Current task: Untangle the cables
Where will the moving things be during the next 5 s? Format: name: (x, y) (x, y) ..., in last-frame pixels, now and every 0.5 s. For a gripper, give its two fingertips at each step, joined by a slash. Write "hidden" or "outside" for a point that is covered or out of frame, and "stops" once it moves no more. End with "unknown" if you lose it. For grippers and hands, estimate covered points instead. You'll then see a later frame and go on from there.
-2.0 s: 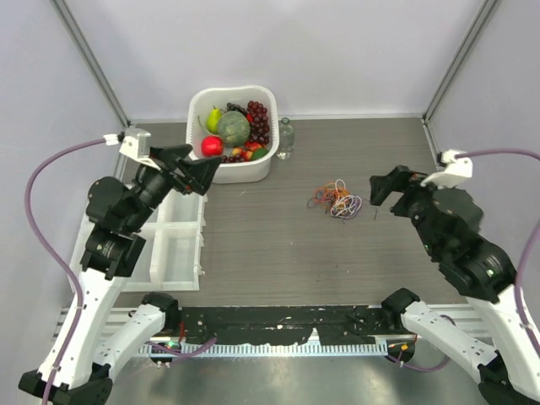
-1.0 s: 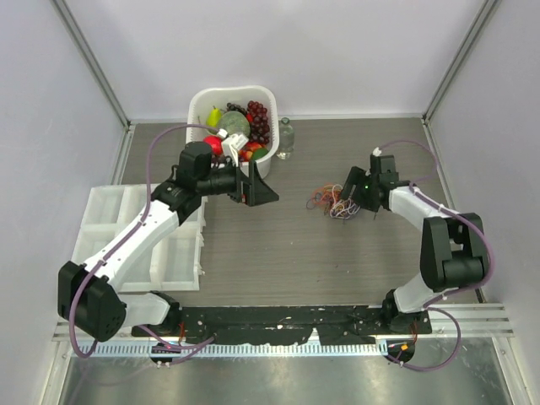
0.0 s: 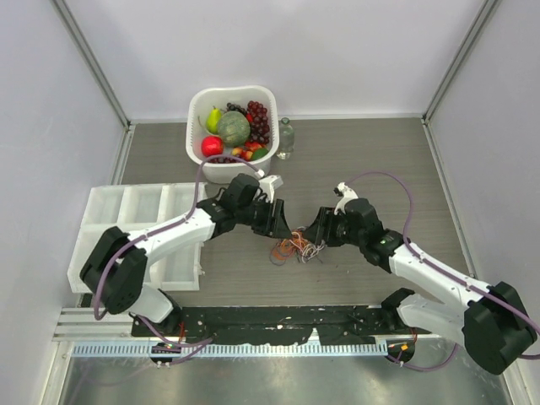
tangled bundle of coloured cables: (296, 246) (296, 246) (296, 246) (296, 246) (296, 247) (295, 246) (299, 232) (304, 235) (306, 235) (304, 237) (300, 238)
yellow cable: (294, 242) (294, 241) (294, 241) (294, 241) (294, 241) (292, 239) (295, 223) (297, 225) (298, 226) stops
robot's left gripper: (282, 233)/(291, 236) (286, 237)/(291, 239) (281, 237)/(292, 241) (284, 238)/(288, 240) (286, 243)/(286, 243) (299, 231)/(299, 231) (281, 177)/(281, 177) (280, 195)/(294, 205) (270, 218)/(290, 228) (270, 222)/(288, 230) (292, 214)/(304, 221)
robot's right gripper: (303, 235)/(316, 235) (305, 239)/(314, 240) (304, 242)/(314, 242) (304, 242)/(313, 243) (299, 238)/(312, 239) (298, 238)/(305, 238) (312, 232)/(328, 236) (311, 221)/(331, 222) (290, 221)/(303, 217) (289, 206)/(289, 206) (291, 194)/(291, 194)

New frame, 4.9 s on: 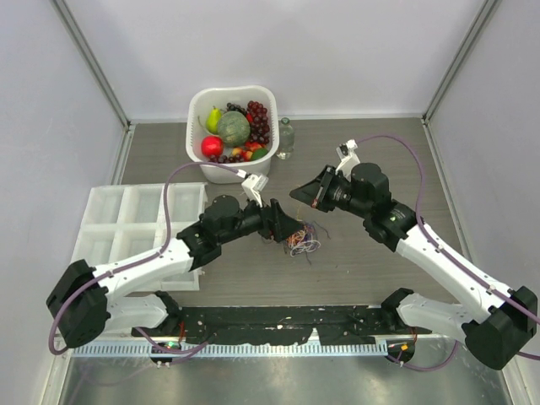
tangled bundle of coloured cables: (300, 239) (298, 237) (293, 238) (283, 243) (279, 255) (294, 234) (279, 244) (245, 267) (221, 283) (277, 249) (294, 233)
yellow cable: (298, 231) (295, 225) (290, 221) (283, 220) (283, 223) (290, 213) (276, 207) (249, 205) (232, 201) (279, 192) (294, 188)
robot's left gripper: (289, 217)/(303, 224) (310, 211)/(311, 212) (304, 181)/(304, 181) (303, 177)/(303, 177) (305, 176)/(305, 176) (305, 177)/(306, 177) (310, 167)/(311, 167) (268, 107)/(268, 107) (272, 120)/(273, 120) (295, 146)/(296, 146) (308, 142)/(309, 142)
robot's right gripper: (292, 194)/(292, 194) (293, 190)/(296, 192) (311, 210)/(332, 207) (280, 220)/(297, 210) (282, 231)/(296, 219) (290, 230)/(305, 218) (287, 201)/(294, 198) (300, 225)/(308, 224) (289, 225)/(305, 217) (282, 231)/(295, 218) (294, 212)/(313, 204)

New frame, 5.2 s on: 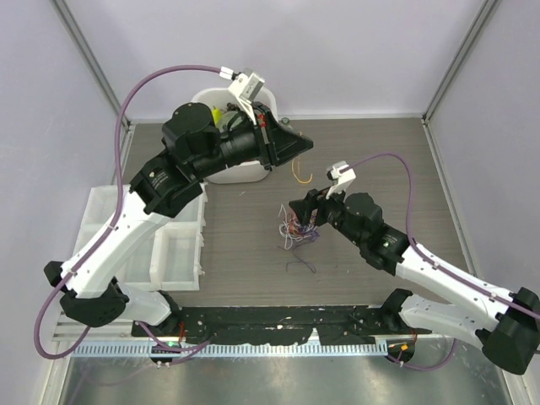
tangled bundle of coloured cables: (298, 229) (300, 229) (326, 215) (312, 223) (307, 226) stops
yellow cable: (298, 187) (262, 144) (237, 135) (222, 193) (231, 246) (238, 245) (256, 263) (256, 267) (256, 268) (263, 267) (256, 256)
robot's left gripper: (313, 142)/(314, 142) (235, 77)/(236, 78) (176, 78)/(177, 79) (188, 106)/(189, 106) (257, 178)/(257, 178) (250, 192)/(250, 193) (252, 225)/(253, 226) (236, 231)/(265, 234) (236, 246)/(263, 250) (246, 250)/(255, 253) (246, 241)/(246, 241)
robot's right gripper: (290, 203)/(308, 196) (301, 211)/(309, 211) (332, 198)/(351, 203) (319, 211)/(339, 213) (320, 207)/(342, 208) (327, 217)/(348, 219) (326, 216)/(346, 217) stops

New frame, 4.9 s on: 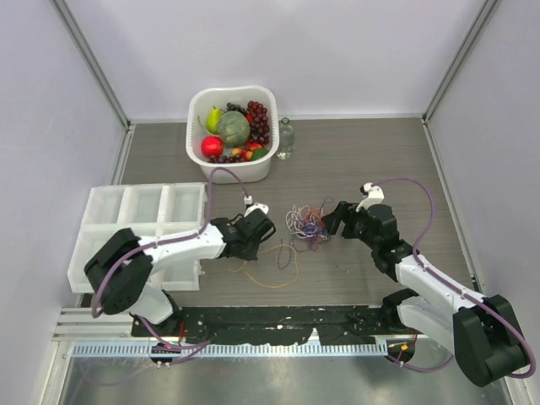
yellow cable: (267, 266) (229, 234) (187, 203) (161, 223) (170, 197) (172, 216) (177, 223) (163, 205) (174, 210) (181, 203) (197, 205)
robot's left gripper: (248, 252)/(248, 253) (233, 212)/(233, 213) (154, 133)/(155, 134) (107, 99)/(108, 99) (120, 94)/(121, 94) (98, 132)/(99, 132) (137, 148)/(138, 148) (141, 149)/(141, 148) (199, 194)/(199, 194) (209, 156)/(209, 156) (210, 164)/(210, 164)

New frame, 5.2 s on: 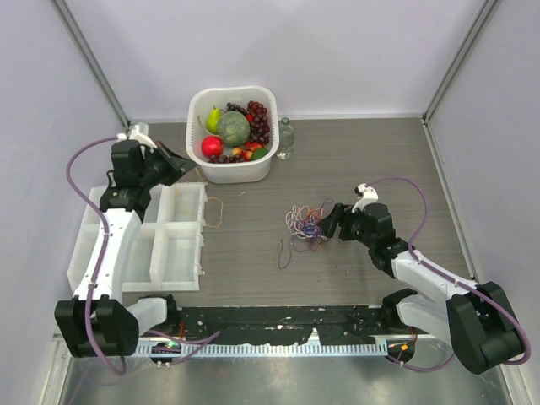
yellow cable: (202, 206) (182, 198) (199, 217) (195, 220) (193, 221) (193, 221) (190, 213) (185, 202) stops
robot's left gripper: (194, 163)/(195, 163) (165, 152)/(165, 152) (185, 188)/(185, 188) (176, 196)/(190, 184) (205, 210)/(228, 206) (210, 220)/(222, 221) (214, 216)/(215, 216) (185, 185)/(186, 185) (183, 203)/(183, 202) (174, 204)/(190, 193) (227, 200)/(245, 198)

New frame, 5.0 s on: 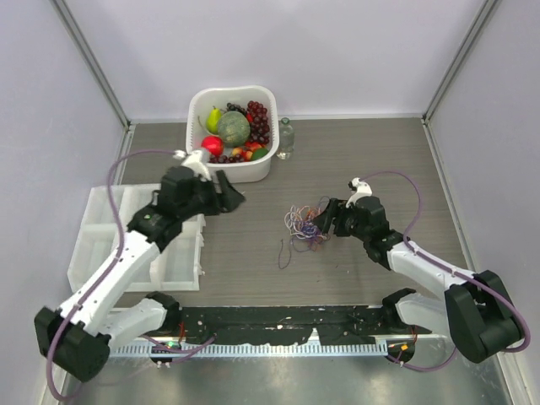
tangled bundle of coloured cables: (306, 225) (306, 225) (307, 225) (306, 226) (305, 225) (306, 224) (307, 224) (305, 224) (272, 247) (271, 243) (267, 236)
robot's left gripper: (225, 199)/(243, 197) (275, 218)/(286, 220) (287, 221)/(294, 223) (291, 222)/(292, 222) (288, 227)/(289, 227) (277, 234)/(289, 237) (284, 220)/(293, 222) (290, 218)/(291, 218) (292, 215)/(292, 216) (302, 206)/(302, 206) (223, 137)/(223, 138)
robot's right gripper: (314, 220)/(332, 221) (311, 224)/(328, 226) (315, 225)/(333, 227) (305, 233)/(323, 233) (317, 230)/(317, 230) (320, 234)/(320, 234) (319, 235)/(319, 235) (314, 237)/(328, 237) (300, 219)/(314, 218) (284, 233)/(300, 234) (315, 221)/(333, 225)

